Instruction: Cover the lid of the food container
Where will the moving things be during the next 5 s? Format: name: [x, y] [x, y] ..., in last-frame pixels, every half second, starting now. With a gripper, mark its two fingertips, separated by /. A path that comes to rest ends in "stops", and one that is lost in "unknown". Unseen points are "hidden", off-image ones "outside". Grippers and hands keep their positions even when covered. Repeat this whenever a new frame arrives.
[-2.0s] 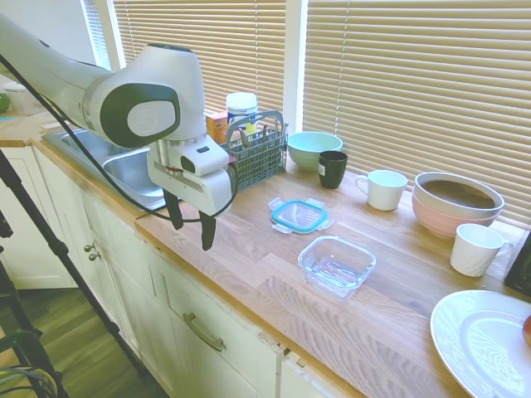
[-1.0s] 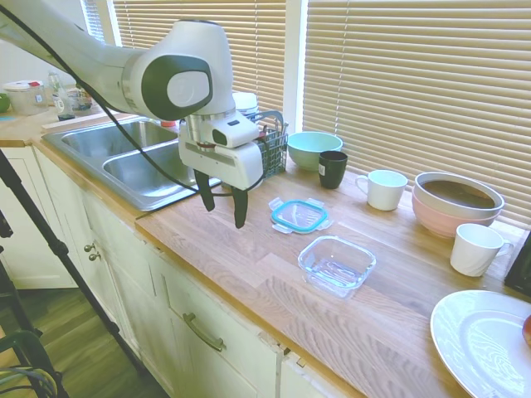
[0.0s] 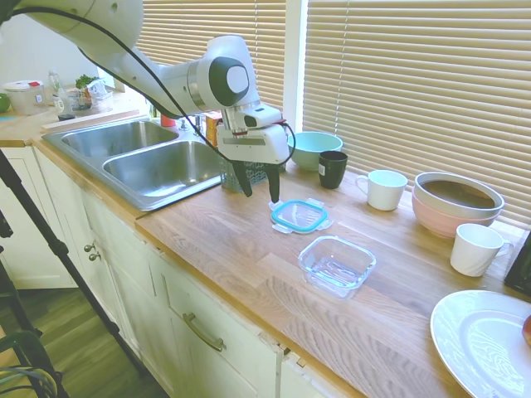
clear lid with teal rim: [300, 216] [300, 216] [300, 216] [303, 217] [308, 219] [313, 220] [316, 219] [313, 216] [296, 205] [279, 194] [258, 186]
gripper: [274, 197]/[252, 192] [281, 193]/[260, 191] [291, 203]/[270, 201] [294, 206]/[273, 204] [292, 207]/[274, 207] [292, 210]/[281, 210] [292, 211]/[290, 211] [290, 201]/[290, 201] [277, 181]/[277, 181] [267, 167]/[267, 167] [255, 157]/[255, 157]

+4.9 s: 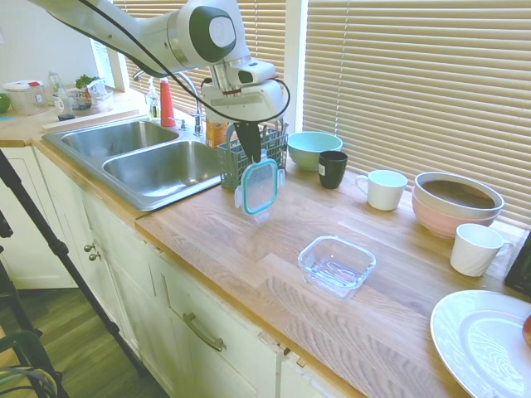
clear lid with teal rim: [260, 187] [250, 184] [258, 193] [270, 204] [289, 216] [295, 220] [300, 223] [305, 221] [309, 217] [310, 217] [312, 222]
gripper: [257, 158]/[257, 158] [244, 151]/[244, 151] [251, 155]/[251, 155] [268, 171]/[268, 171] [287, 181]/[287, 181] [295, 186]/[295, 186] [307, 192]/[307, 192] [323, 186]/[323, 186] [323, 185]/[323, 185] [318, 185]/[318, 185] [324, 192]/[324, 192]

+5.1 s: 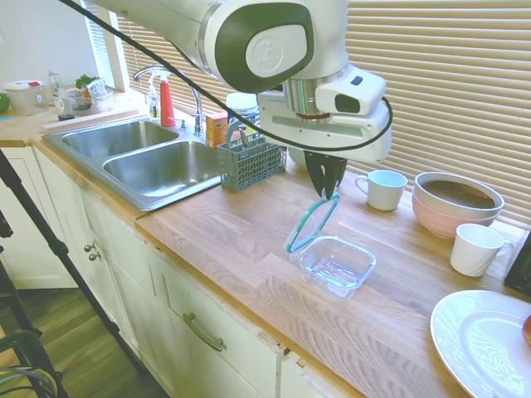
clear lid with teal rim: [313, 223] [319, 235] [325, 240] [330, 245] [334, 251] [334, 253] [334, 254] [334, 254] [334, 255] [334, 254] [330, 252]
gripper: [327, 193]/[327, 193] [339, 213]/[339, 213] [345, 227]/[345, 227] [369, 236]/[369, 236] [370, 256]/[370, 256] [365, 263]/[365, 263] [365, 266]/[364, 266] [373, 274]/[355, 263] [371, 272]/[339, 253] [367, 273]/[330, 249] [364, 263]/[326, 239]

